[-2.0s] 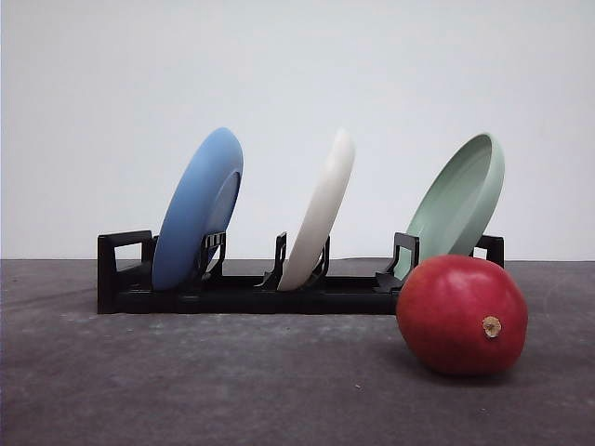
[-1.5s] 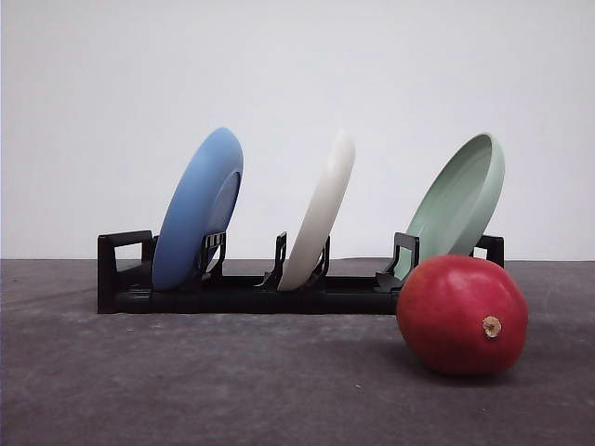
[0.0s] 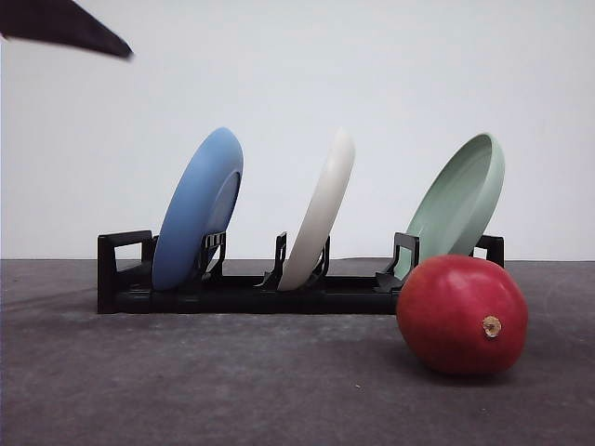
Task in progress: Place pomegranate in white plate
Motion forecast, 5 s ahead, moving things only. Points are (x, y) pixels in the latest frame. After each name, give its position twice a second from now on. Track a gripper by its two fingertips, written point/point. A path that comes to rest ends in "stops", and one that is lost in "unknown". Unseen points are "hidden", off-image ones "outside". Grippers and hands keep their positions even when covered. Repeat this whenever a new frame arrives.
white plate: (318, 210) (318, 210) (318, 210) (317, 210) (317, 187) (324, 73) (284, 12) (211, 91) (207, 227) (213, 339) (210, 375)
left gripper: (131, 56)/(169, 0) (228, 105)/(282, 63) (309, 153)/(377, 123) (324, 171)/(374, 156) (334, 167)/(356, 170) outside outside (236, 71)/(252, 79) (246, 219)/(262, 238) (243, 329)/(278, 392) (223, 280)/(300, 376)

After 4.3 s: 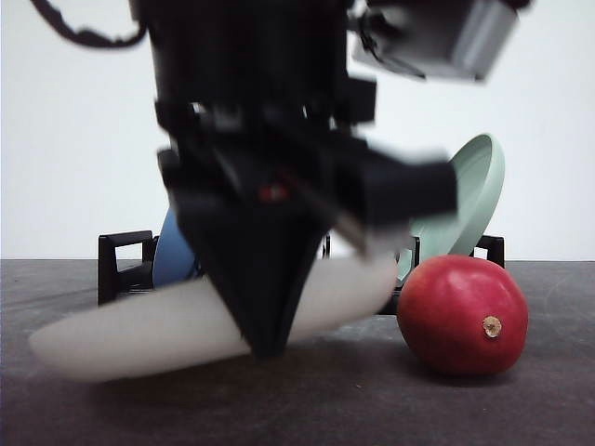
white plate: (215, 314) (210, 375) stops
red pomegranate: (462, 315) (462, 315) (462, 315) (462, 315) (462, 315) (462, 315) (431, 281) (379, 224) (235, 290) (225, 316) (222, 321)
left gripper: (253, 330)/(270, 358) (228, 327)/(290, 442) (217, 209)/(316, 277) outside outside outside outside outside outside outside outside
right gripper: outside outside outside (469, 9)/(532, 111) (431, 161)/(518, 231) (407, 277)/(513, 319) (375, 271)/(480, 300) (329, 216)/(424, 237) (176, 285)/(287, 297) (162, 313)/(281, 324) (152, 284)/(283, 303)

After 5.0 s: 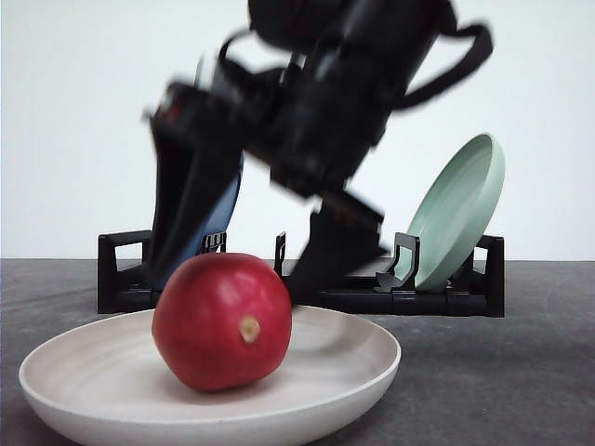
right gripper: (152, 284)/(283, 303) (409, 0)/(457, 16) outside outside outside outside outside outside outside outside outside

